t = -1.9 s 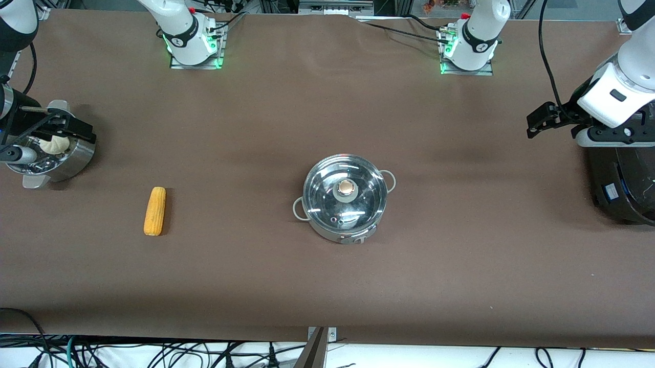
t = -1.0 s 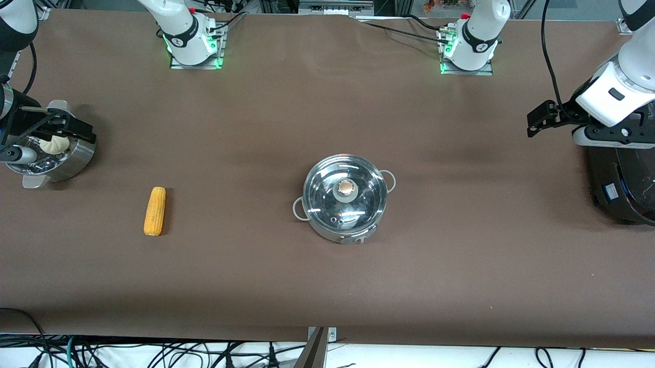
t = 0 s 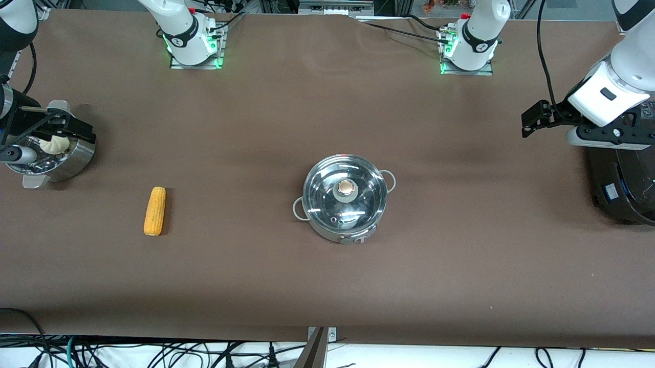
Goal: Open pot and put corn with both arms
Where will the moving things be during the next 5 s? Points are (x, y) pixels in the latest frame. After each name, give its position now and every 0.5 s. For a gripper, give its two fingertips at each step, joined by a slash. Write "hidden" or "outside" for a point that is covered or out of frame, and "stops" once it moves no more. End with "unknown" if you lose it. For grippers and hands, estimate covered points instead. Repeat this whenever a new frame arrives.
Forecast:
yellow corn cob: (155, 211) (155, 211) (155, 211) (155, 211) (155, 211) (155, 211) (155, 211) (155, 211) (155, 211) (147, 215) (139, 208)
glass pot lid with knob: (345, 192) (345, 192) (345, 192) (345, 192) (345, 192) (345, 192) (345, 192) (345, 192) (345, 192) (354, 199) (423, 194)
robot's left gripper: (525, 133)/(566, 137) (485, 132)/(526, 141) (421, 146)/(457, 161) (359, 158)/(389, 176) (342, 176)/(369, 194) (335, 174)/(360, 193) (336, 176)/(361, 194) (340, 182)/(355, 193) (341, 182)/(354, 192) (349, 186)/(364, 195) (420, 181)/(439, 189)
robot's right gripper: (52, 138)/(92, 140) (52, 138)/(91, 140) (50, 143)/(89, 146) (72, 178)/(107, 181) (119, 201)/(148, 204) (138, 205)/(164, 207) (140, 205)/(166, 206) (142, 206)/(165, 207) (149, 207)/(162, 207) (144, 211)/(154, 212) (133, 202)/(143, 202)

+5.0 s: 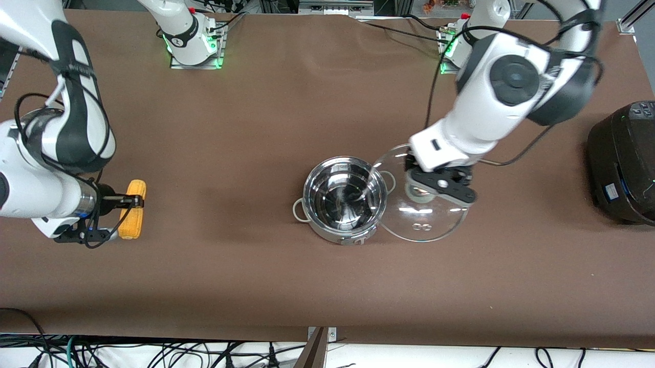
yellow corn cob: (132, 210) (219, 190) (273, 184) (301, 189) (330, 193) (340, 196) stops
glass pot lid with knob: (419, 193) (473, 201) (492, 205) (485, 206) (478, 207) stops
robot's left gripper: (414, 180)/(432, 188) (490, 197)/(508, 203) (488, 204)/(504, 209) (478, 202)/(493, 206) (477, 201)/(492, 205) (472, 199)/(496, 206) (487, 195)/(518, 204) (516, 152)/(556, 159) (547, 137)/(591, 140) (542, 140)/(583, 143) (541, 134)/(580, 136)
robot's right gripper: (131, 204)/(141, 203) (205, 181)/(216, 181) (302, 174)/(313, 173) (325, 183)/(335, 181) (332, 190)/(341, 188) (326, 192)/(346, 188) (307, 188)/(339, 183) (197, 178)/(234, 180) (112, 161)/(149, 169) (68, 152)/(106, 155) (64, 131)/(102, 137)

